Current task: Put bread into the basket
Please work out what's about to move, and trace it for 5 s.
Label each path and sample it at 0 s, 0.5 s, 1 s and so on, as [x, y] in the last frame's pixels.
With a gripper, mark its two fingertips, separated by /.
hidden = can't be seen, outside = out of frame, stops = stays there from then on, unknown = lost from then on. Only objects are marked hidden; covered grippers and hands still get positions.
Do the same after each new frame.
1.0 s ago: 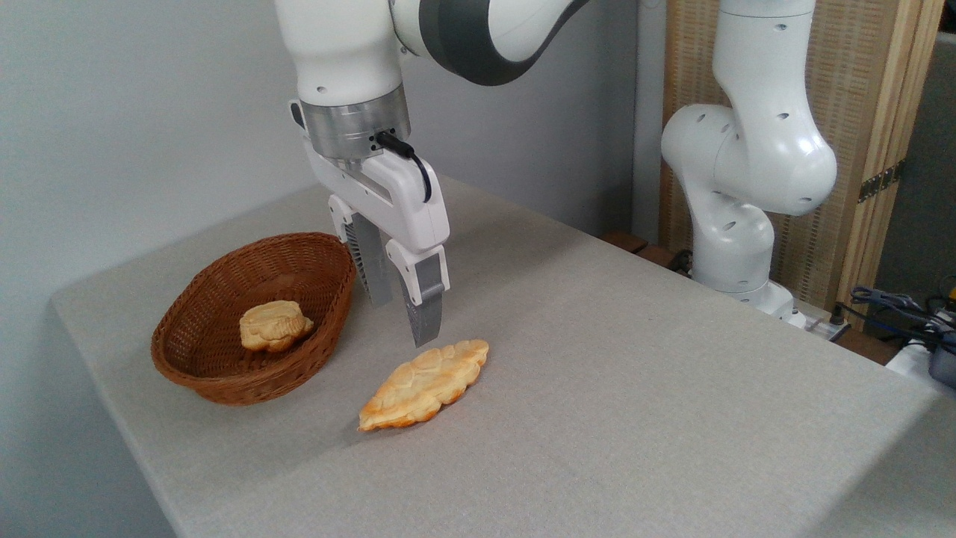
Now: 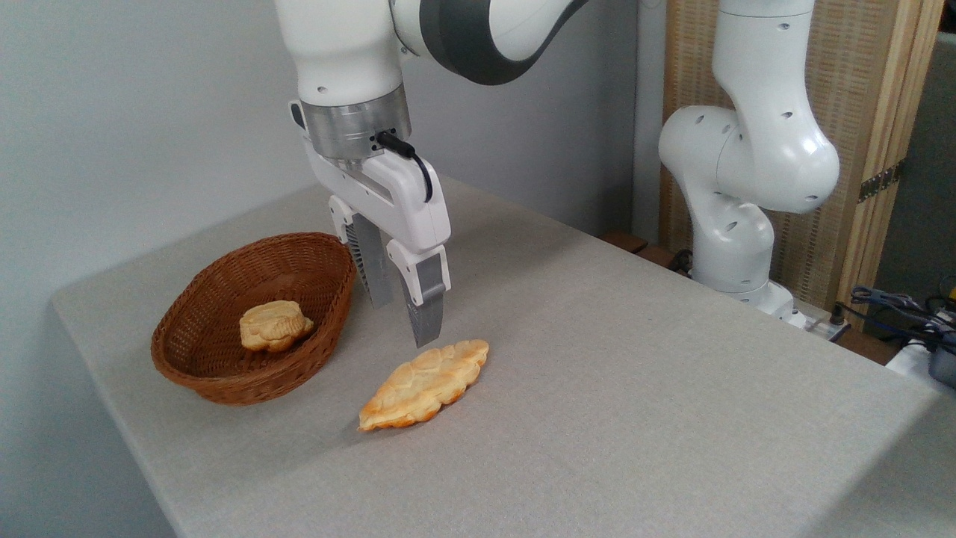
long leaf-shaped bread: [424, 386] [424, 386] [424, 386] [424, 386] [424, 386] [420, 384] [384, 342] [339, 290] [282, 284] [287, 288] [300, 291]
robot gripper: [378, 306]/[426, 344] [390, 323]/[438, 359] [390, 357]/[444, 393] [392, 367]/[442, 400] [394, 376]/[440, 407] [396, 377]/[426, 399] [361, 331]/[392, 353] [317, 279]/[348, 299] [258, 279]/[297, 291] [245, 279]/[309, 296] [214, 275]/[288, 293]

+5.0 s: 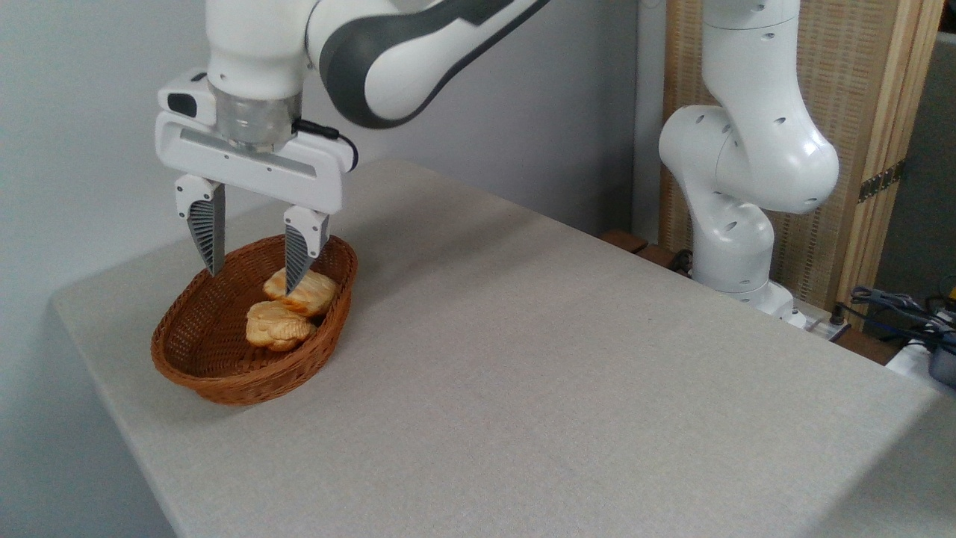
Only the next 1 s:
robot gripper: [214, 275]/[288, 293] [271, 297]/[329, 327] [329, 320]/[369, 360]

